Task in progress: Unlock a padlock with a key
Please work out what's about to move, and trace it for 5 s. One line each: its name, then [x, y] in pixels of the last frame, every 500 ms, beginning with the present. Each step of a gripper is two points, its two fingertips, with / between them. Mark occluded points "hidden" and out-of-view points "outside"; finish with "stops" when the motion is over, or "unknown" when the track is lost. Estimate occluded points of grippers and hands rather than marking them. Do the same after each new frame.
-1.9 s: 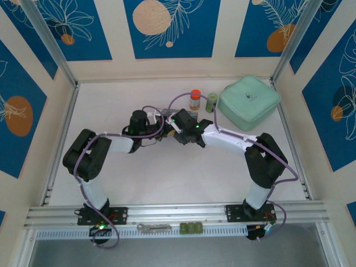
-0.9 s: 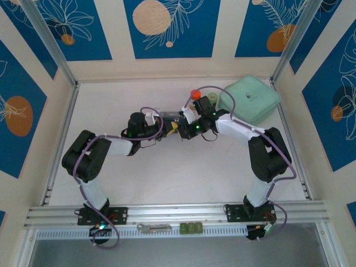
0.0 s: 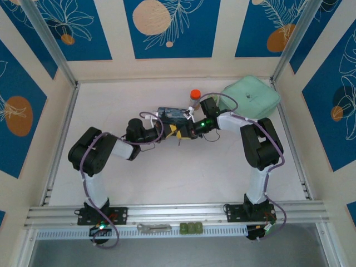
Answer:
blue Starry Night tin box: [174, 122] [173, 124] [173, 126] [173, 127] [173, 126] [172, 125] [171, 124] [169, 123] [167, 123] [165, 122] [163, 121]
small black padlock: [176, 133] [173, 138] [171, 142] [170, 145] [170, 145] [170, 145] hidden hidden hidden hidden [154, 139]
silver keys on a ring: [180, 141] [178, 144] [176, 147] [175, 149] [175, 149] [175, 150] hidden hidden [167, 149] [165, 146] [160, 143]
left gripper: [177, 129]/[176, 132] [172, 128]/[172, 136] [167, 128]/[169, 139] [166, 130]/[167, 142] [171, 135]/[170, 144] [174, 138]/[171, 146] [172, 139]/[170, 146] [170, 140]/[167, 147] [166, 140]/[165, 146] [161, 137]/[161, 142] [155, 134]/[157, 138]
right gripper: [177, 136]/[178, 132] [178, 136]/[178, 130] [178, 136]/[178, 129] [181, 134]/[181, 125] [187, 133]/[187, 124] [188, 131]/[189, 122] [184, 127]/[186, 119] [180, 124]/[182, 116] [177, 123]/[179, 115] [175, 124]/[177, 115] [173, 124]/[175, 116]

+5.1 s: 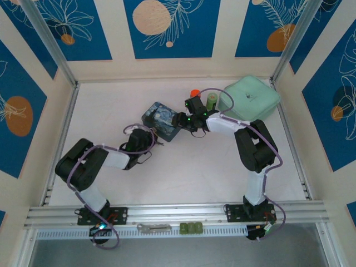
blue Starry Night tin box: [162, 121] [161, 121] [159, 122] [159, 120] [155, 119] [159, 121] stops
small black padlock: [154, 139] [152, 136] [149, 137] [149, 135] [144, 133] [154, 139] [155, 144] [154, 142] [153, 142] stops
silver keys on a ring: [159, 143] [156, 141] [154, 143] [152, 141] [147, 137] [159, 144] [162, 149] [160, 147] [158, 148] [155, 148] [155, 149]
left gripper: [155, 133]/[156, 137] [152, 131]/[154, 135] [150, 132]/[152, 135] [149, 130]/[152, 133] [144, 128]/[147, 131] [154, 134]/[157, 137] [155, 140]/[158, 143] [154, 138]/[158, 142] [147, 133]/[156, 141] [147, 124]/[155, 139] [151, 131]/[154, 143]
right gripper: [172, 124]/[175, 116] [172, 123]/[175, 115] [171, 123]/[173, 115] [171, 123]/[173, 115] [170, 122]/[172, 114] [176, 124]/[178, 116] [178, 129]/[180, 121] [176, 131]/[177, 122] [172, 126]/[174, 117] [171, 125]/[173, 116] [170, 123]/[172, 115]

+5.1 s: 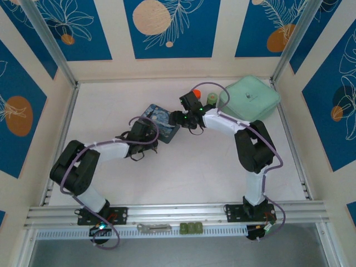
blue Starry Night tin box: [160, 123] [159, 123] [157, 123] [157, 123] [158, 122] [160, 121] [164, 122] [171, 124] [178, 126] [181, 127] [182, 125]
small black padlock: [151, 143] hidden hidden [146, 142] [148, 140] [150, 138] [156, 139] [163, 140] [170, 142] [175, 143] [177, 143]
silver keys on a ring: [155, 150] hidden hidden [146, 150] [144, 147] [145, 145] [150, 145] [156, 146] [163, 147] [167, 149] [171, 150]
left gripper: [152, 133]/[154, 144] [151, 137]/[150, 145] [149, 139]/[148, 145] [148, 138]/[147, 143] [148, 135]/[148, 141] [150, 122]/[151, 132] [154, 115]/[155, 126] [158, 117]/[159, 126] [163, 118]/[163, 126] [162, 121]/[162, 127] [157, 123]/[158, 129]
right gripper: [170, 123]/[172, 115] [168, 123]/[171, 115] [167, 122]/[170, 114] [167, 122]/[170, 114] [167, 122]/[170, 114] [171, 120]/[173, 112] [173, 124]/[175, 117] [171, 132]/[174, 127] [170, 140]/[174, 136] [171, 143]/[176, 140] [175, 143]/[179, 141]

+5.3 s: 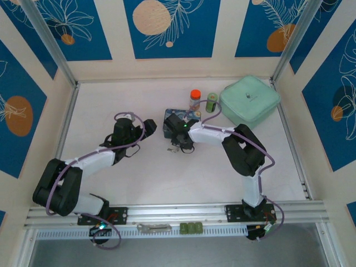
small black padlock: [179, 143] [182, 145] [180, 147] [180, 147] hidden hidden hidden hidden hidden [178, 133] [175, 135]
silver keys on a ring: [174, 150] [180, 155] [180, 156] [180, 156] [181, 155] [182, 154] [182, 153] [182, 148] [182, 144] [181, 142] [177, 144]
left gripper: [155, 125]/[155, 130] [155, 125]/[155, 130] [155, 124]/[155, 129] [155, 124]/[155, 129] [154, 124]/[155, 128] [154, 123]/[154, 128] [154, 123]/[154, 127] [159, 121]/[160, 126] [165, 120]/[166, 124] [169, 117]/[170, 122] [171, 115]/[171, 120]
right gripper: [176, 143]/[181, 141] [179, 143]/[182, 142] [176, 146]/[181, 145] [176, 149]/[181, 147] [177, 149]/[182, 147] [178, 149]/[182, 147] [179, 149]/[182, 147] [179, 143]/[182, 141] [179, 138]/[181, 135] [178, 136]/[179, 133] [176, 138]/[177, 134]

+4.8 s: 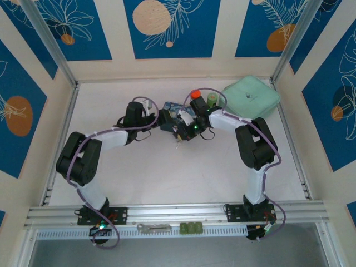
blue Starry Night tin box: [179, 118] [177, 120] [179, 117] [179, 117] [178, 116] [177, 114] [177, 114] [176, 114] [173, 114] [170, 113] [166, 113]
small black padlock: [176, 133] [173, 136] [174, 133] [173, 132] [171, 130] [169, 126] [169, 126] [168, 126] [166, 126] [164, 127] [159, 128]
silver keys on a ring: [179, 143] [175, 145] [176, 142] [176, 141] [174, 139] [172, 135] [172, 135] [172, 135] [171, 135] [170, 135] [166, 136]
left gripper: [171, 115]/[171, 120] [171, 115]/[171, 120] [169, 114]/[169, 119] [168, 114]/[169, 120] [166, 115]/[168, 124] [164, 116]/[169, 126] [166, 119]/[169, 125] [168, 121]/[169, 125] [166, 121]/[168, 125] [164, 122]/[166, 125] [159, 123]/[161, 126]
right gripper: [177, 137]/[178, 133] [174, 139]/[175, 136] [175, 136]/[176, 133] [174, 135]/[175, 132] [172, 134]/[173, 130] [171, 131]/[171, 127] [171, 131]/[172, 126] [173, 128]/[173, 121] [178, 118]/[179, 110] [180, 114]/[182, 106] [177, 115]/[179, 107]

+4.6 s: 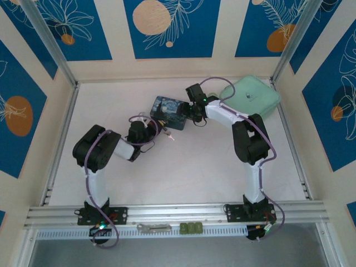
blue Starry Night tin box: [169, 113] [165, 113] [160, 112] [171, 110] [170, 110] [169, 110] [169, 110] [169, 110] [169, 110] [167, 109] [164, 108]
small black padlock: [164, 127] [158, 128] [154, 127] [151, 125] [151, 125] [154, 131] [162, 152] [167, 163] stops
silver keys on a ring: [169, 135] [165, 136] [160, 134] [156, 131] [157, 132] [158, 138] [166, 161] [170, 172] stops
left gripper: [163, 122]/[165, 126] [157, 123]/[160, 126] [153, 121]/[156, 124] [150, 120]/[152, 123] [149, 120]/[152, 123] [152, 125]/[155, 128] [162, 145]/[163, 149] [168, 134]/[168, 140] [178, 110]/[177, 116] [183, 103]/[181, 110] [178, 102]/[176, 108]
right gripper: [180, 114]/[181, 106] [176, 115]/[178, 107] [173, 114]/[175, 106] [180, 119]/[182, 111] [180, 119]/[182, 110] [185, 120]/[187, 112] [187, 124]/[189, 115] [190, 124]/[192, 116] [194, 124]/[196, 116] stops

